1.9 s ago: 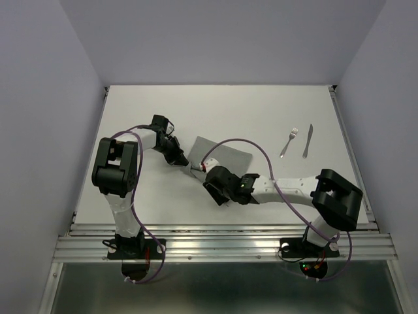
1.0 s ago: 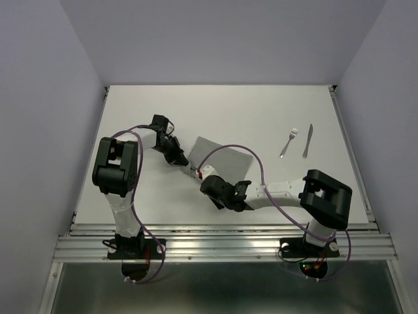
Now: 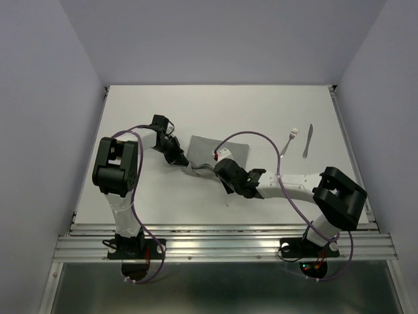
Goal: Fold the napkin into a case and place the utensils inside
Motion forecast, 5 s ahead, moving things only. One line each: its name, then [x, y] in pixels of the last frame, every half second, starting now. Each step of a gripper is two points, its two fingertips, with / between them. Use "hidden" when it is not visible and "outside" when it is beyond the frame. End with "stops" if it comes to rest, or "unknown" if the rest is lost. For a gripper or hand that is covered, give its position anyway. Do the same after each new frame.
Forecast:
robot's left gripper: [189, 165]/[189, 165] [189, 165]/[189, 165] [185, 163]/[186, 163] [178, 154]/[182, 152] [177, 151]/[177, 151] [170, 166]/[178, 163] [179, 173]/[185, 171] [182, 172]/[182, 172] [186, 163]/[186, 163] [189, 157]/[189, 157] [190, 156]/[190, 156]
robot's right gripper: [228, 181]/[228, 181] [227, 175]/[227, 175] [224, 167]/[224, 167] [223, 166]/[223, 166] [223, 166]/[223, 166] [223, 167]/[223, 167] [224, 166]/[224, 166] [224, 166]/[224, 166] [224, 166]/[224, 166] [223, 162]/[234, 162] [228, 159]/[241, 157]

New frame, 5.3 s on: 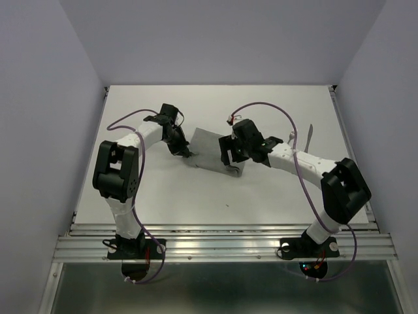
robot's left gripper: [191, 155]/[191, 155] [191, 156]/[191, 156] [191, 155]/[191, 155] [193, 150]/[193, 150] [194, 151]/[194, 151] [192, 149]/[192, 149] [192, 149]/[192, 148] [187, 150]/[195, 147] [182, 140]/[187, 138] [185, 152]/[191, 151] [186, 155]/[191, 154]
robot's right gripper: [222, 159]/[238, 154] [224, 167]/[232, 163] [230, 162]/[230, 162] [238, 163]/[238, 163] [237, 164]/[237, 164] [235, 164]/[245, 163] [237, 160]/[237, 160] [235, 167]/[235, 167] stops

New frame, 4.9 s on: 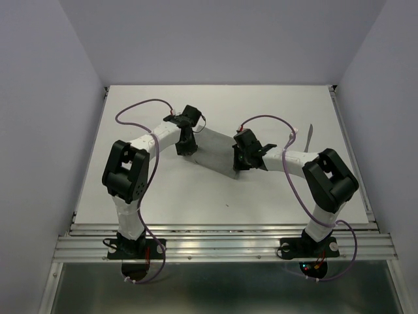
grey cloth napkin: [215, 152] [215, 152] [217, 150] [219, 150] [220, 150] [221, 150] [219, 149] [219, 157] [225, 167] stops
robot's left gripper: [186, 155]/[191, 153] [188, 153]/[190, 153] [191, 146]/[191, 146] [194, 145]/[194, 145] [195, 145]/[195, 145] [195, 145]/[195, 145] [192, 146]/[198, 145] [192, 134]/[199, 132] [184, 148]/[190, 147] [192, 162]/[197, 161] [197, 164]/[197, 164]
robot's right gripper: [234, 167]/[235, 167] [234, 167]/[234, 167] [234, 167]/[235, 167] [234, 167]/[235, 167] [232, 161]/[236, 161] [219, 154]/[222, 154] [213, 154]/[216, 154] [215, 164]/[218, 164] [221, 174]/[224, 174] stops

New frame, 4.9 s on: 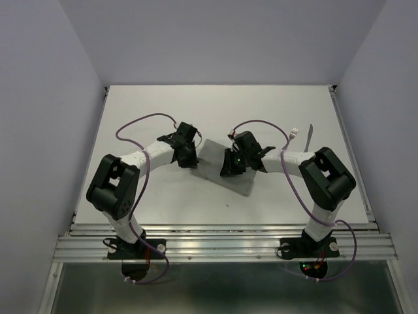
robot's left gripper: [195, 166]/[196, 166] [199, 161]/[199, 161] [201, 162]/[201, 162] [203, 159]/[203, 159] [205, 159]/[205, 159] [207, 158]/[207, 158] [209, 157]/[209, 157] [208, 157]/[208, 157] [207, 156]/[207, 156] [204, 155]/[204, 155] [199, 152]/[199, 152]
robot's right gripper: [222, 174]/[224, 174] [222, 174]/[224, 174] [225, 174]/[228, 174] [221, 163]/[225, 163] [226, 160]/[230, 160] [226, 160]/[229, 160] [225, 160]/[228, 160] [219, 162]/[222, 162] [208, 168]/[210, 168] [207, 168]/[207, 168] [206, 168]/[207, 168]

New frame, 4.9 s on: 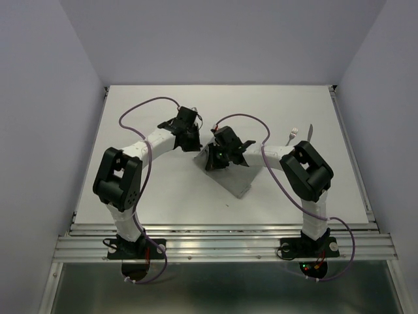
robot's left gripper: [200, 150]/[200, 150] [198, 159]/[198, 159] [197, 158]/[197, 158] [195, 158]/[195, 158] [194, 155]/[194, 155] [194, 153]/[194, 153] [194, 154]/[194, 154] [197, 150]/[197, 150] [201, 153]/[201, 153] [201, 154]/[201, 154] [202, 150]/[202, 150]
robot's right gripper: [206, 168]/[207, 168] [206, 168]/[207, 168] [222, 162]/[225, 162] [237, 176]/[244, 176] [238, 180]/[247, 179] [242, 181]/[242, 181] [242, 180]/[242, 180] [241, 178]/[241, 178] [241, 178]/[241, 178] [234, 165]/[239, 165] [218, 137]/[225, 137]

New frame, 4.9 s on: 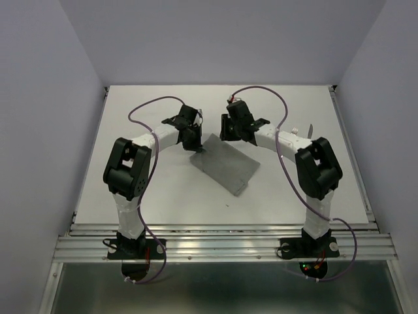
grey cloth napkin: [225, 164] [225, 164] [224, 166] [221, 172] [216, 177] stops
robot's left gripper: [202, 151]/[202, 151] [201, 153]/[201, 153] [202, 152]/[202, 152] [205, 152]/[205, 152] [204, 143]/[204, 143] [194, 150]/[194, 150] [190, 151]/[199, 151] [200, 156]/[204, 158] [196, 157]/[200, 158] [198, 158]/[198, 158] [202, 160]/[202, 160]
robot's right gripper: [221, 136]/[227, 136] [210, 139]/[220, 138] [214, 140]/[216, 140] [223, 151]/[227, 151] [225, 148]/[236, 148] [233, 160]/[245, 160] [234, 160]/[246, 160] [235, 162]/[247, 163] [235, 163]/[247, 163] [234, 163]/[247, 163] [230, 153]/[241, 153]

